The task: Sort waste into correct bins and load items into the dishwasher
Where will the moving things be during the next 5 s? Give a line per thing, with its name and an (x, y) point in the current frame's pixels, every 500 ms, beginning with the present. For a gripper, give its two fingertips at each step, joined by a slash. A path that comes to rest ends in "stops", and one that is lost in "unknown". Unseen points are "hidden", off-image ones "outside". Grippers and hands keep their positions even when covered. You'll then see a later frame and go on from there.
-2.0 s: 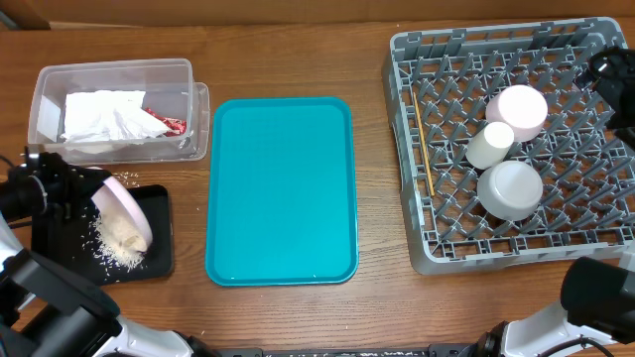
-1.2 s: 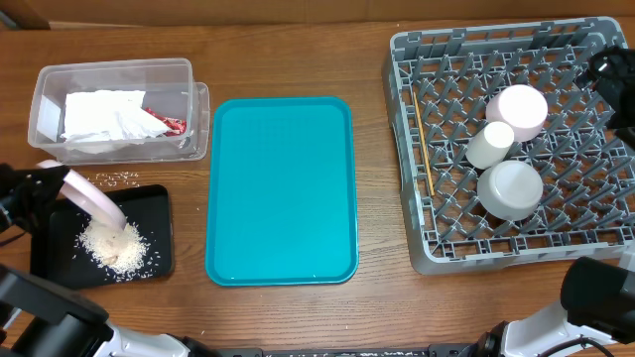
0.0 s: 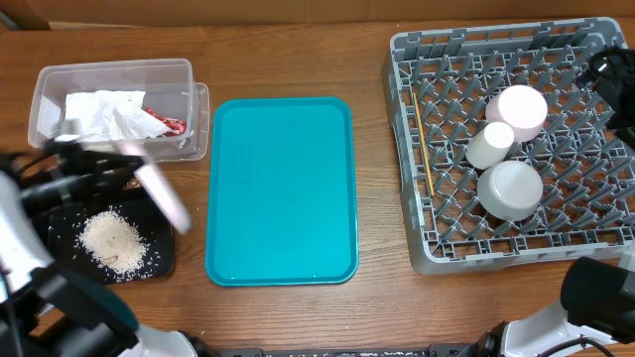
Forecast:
pale pink plate: (156, 186) (251, 184) (281, 193) (283, 196) (282, 196) (282, 196) (282, 196) (285, 193) (299, 176) (313, 159) (386, 108)
robot's left gripper: (156, 159)/(156, 159) (294, 163)/(294, 163) (327, 190)/(332, 190) (281, 158)/(312, 154) (99, 182)/(147, 143) (83, 194)/(128, 151) stops
robot's right gripper: (575, 88)/(618, 132) (575, 88)/(618, 132) (575, 88)/(618, 132) (575, 88)/(618, 132) (556, 65)/(592, 109) (337, 132)/(384, 129) (309, 177)/(339, 171) (312, 198)/(332, 198) (315, 206)/(329, 206) (334, 195)/(335, 195) (474, 79)/(475, 79)

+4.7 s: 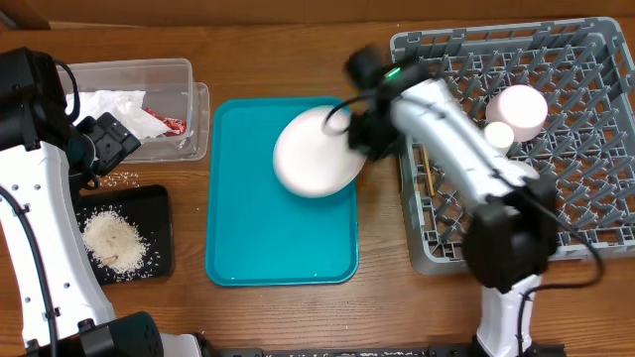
pale pink plate: (319, 152) (430, 79) (478, 49) (451, 69) (462, 71) (455, 68) (459, 77) (459, 84) stops
robot's right gripper: (368, 154)/(368, 154) (533, 66)/(533, 66) (533, 71)/(533, 71) (504, 86)/(505, 86) (515, 82)/(515, 82) (499, 89)/(500, 89) (515, 88)/(515, 89) (485, 87)/(502, 91) (465, 91)/(522, 108) (465, 195)/(528, 210) (463, 246)/(520, 269)

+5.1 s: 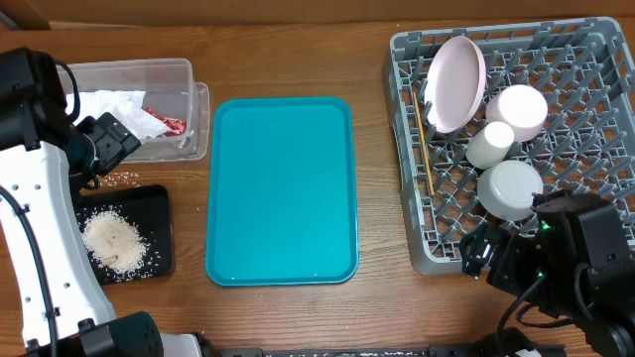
robot's left gripper: (83, 194)/(128, 151) (83, 194)/(128, 151) (83, 194)/(129, 151) (83, 194)/(129, 151) (83, 194)/(129, 151) (83, 194)/(129, 151) (83, 194)/(129, 151) (83, 194)/(129, 151) (98, 212)/(146, 173) (185, 173)/(234, 159) (186, 222)/(236, 212)
robot's right gripper: (462, 246)/(519, 269) (452, 204)/(505, 226) (417, 207)/(461, 215) (438, 211)/(478, 210) (451, 201)/(494, 197) (458, 200)/(504, 201) stops

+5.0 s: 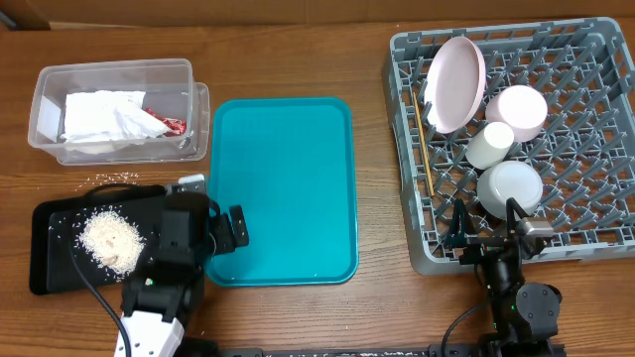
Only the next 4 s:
robot's left gripper: (186, 222)/(236, 212) (186, 229)/(234, 219) (193, 216)/(240, 212) (174, 212)/(224, 207) stops

